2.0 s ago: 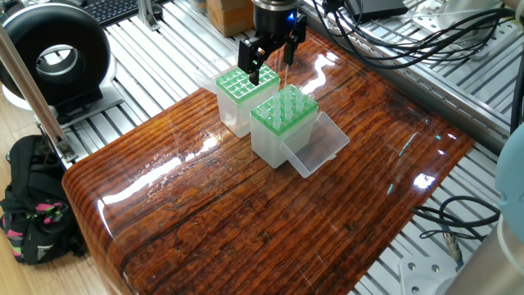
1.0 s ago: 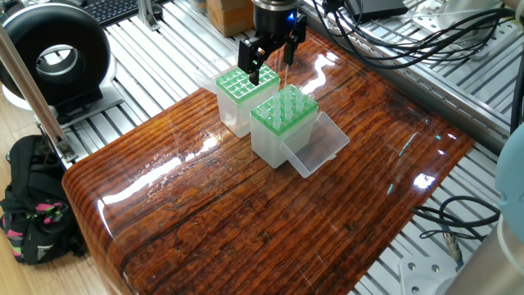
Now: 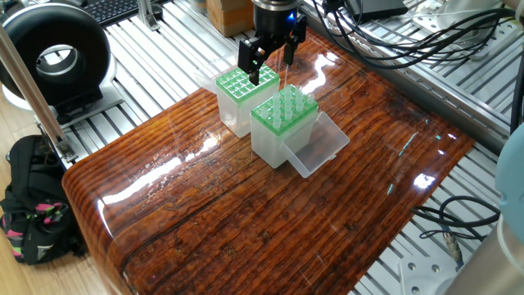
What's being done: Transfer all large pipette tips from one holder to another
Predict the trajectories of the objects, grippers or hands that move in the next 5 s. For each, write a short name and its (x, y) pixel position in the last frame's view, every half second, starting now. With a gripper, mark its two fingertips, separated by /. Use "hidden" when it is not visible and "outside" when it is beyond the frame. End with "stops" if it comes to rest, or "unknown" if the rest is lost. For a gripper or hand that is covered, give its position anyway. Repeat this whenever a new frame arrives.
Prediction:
gripper: (270, 79)/(270, 78) (257, 72)/(257, 72) (254, 74)/(254, 73) (254, 81)/(254, 81) (256, 81)/(257, 81) (258, 73)/(259, 72) (275, 80)/(275, 79) (266, 92)/(266, 92) (257, 98)/(257, 98) (253, 97)/(253, 97) (249, 100)/(249, 100)

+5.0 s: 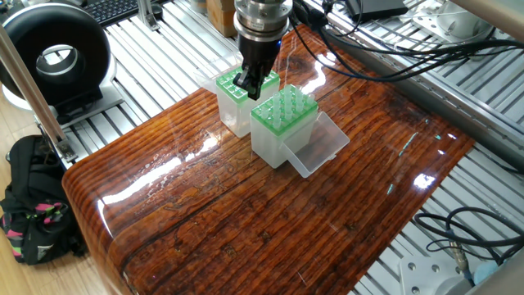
gripper: (249, 100)/(249, 100) (251, 99)/(251, 99) (250, 103)/(252, 102) (245, 110)/(261, 93) (256, 108)/(267, 93) (254, 113)/(265, 101) (255, 115)/(264, 104) (257, 115)/(266, 105) stops

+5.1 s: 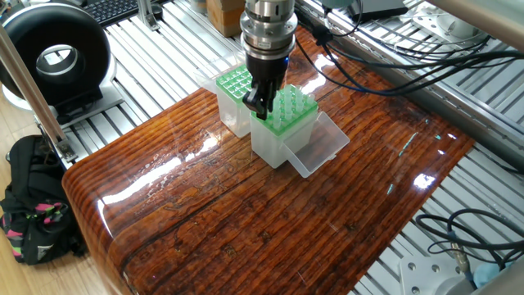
large clear pipette tip: (265, 126) (265, 126) (265, 126) (265, 126) (265, 125) (265, 125) (266, 116) (268, 94) (268, 86) (268, 75) (264, 69)
gripper: (261, 118)/(267, 110) (263, 118)/(266, 113) (264, 115)/(265, 114) (264, 114)/(264, 113) (264, 108)/(264, 107) (266, 96)/(266, 95) (268, 82)/(268, 82) (269, 72)/(269, 72) (267, 63)/(267, 62) (268, 56)/(269, 55) (265, 48)/(265, 48)

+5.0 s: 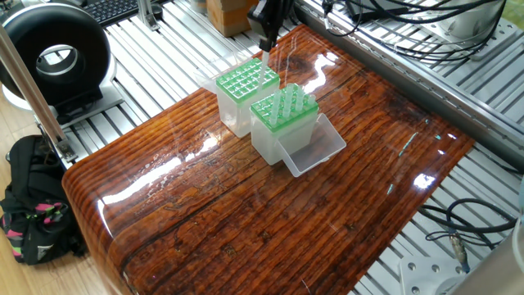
large clear pipette tip: (264, 69) (264, 69) (264, 69) (263, 68) (262, 61) (261, 57) (259, 56) (250, 52) stops
gripper: (266, 49)/(266, 48) (252, 38)/(253, 38) (247, 34)/(248, 33) (259, 40)/(259, 40) (268, 42)/(269, 41) (258, 33)/(259, 32) (253, 30)/(253, 30) (265, 34)/(265, 34) (267, 35)/(268, 35) (267, 34)/(267, 34) (259, 35)/(259, 35)

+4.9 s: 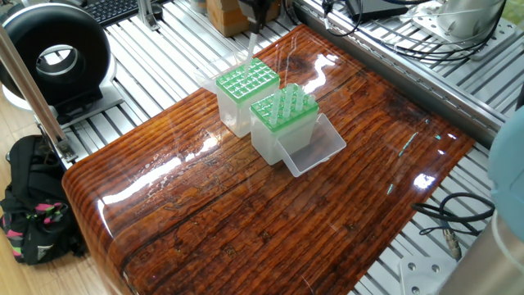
large clear pipette tip: (250, 52) (255, 56) (257, 53) (255, 51) (255, 51) (255, 51) (239, 39) (225, 43) stops
gripper: (268, 35)/(268, 34) (264, 35)/(264, 34) (259, 34)/(259, 34) (260, 32)/(260, 31) (259, 29)/(260, 29) (257, 31)/(257, 31) (259, 27)/(259, 27) (246, 17)/(246, 16) (232, 21)/(232, 20) (228, 19)/(228, 19) (248, 8)/(249, 8)

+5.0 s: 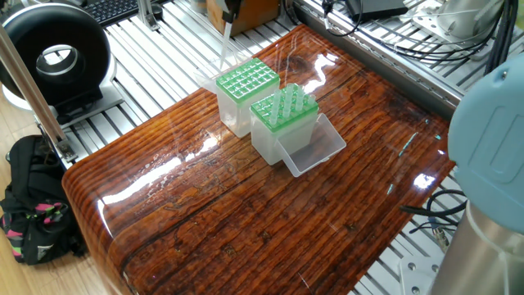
large clear pipette tip: (225, 43) (261, 28) (259, 32) (260, 34) (260, 34) (260, 34) (261, 36) (260, 48) (256, 77) stops
gripper: (263, 6)/(263, 6) (263, 7)/(263, 6) (261, 11)/(261, 11) (261, 13)/(261, 13) (260, 15)/(260, 15) (261, 18)/(263, 14) (261, 21)/(265, 14) (261, 23)/(266, 13) (260, 31)/(266, 22) (259, 64)/(265, 56) (266, 92)/(272, 84)

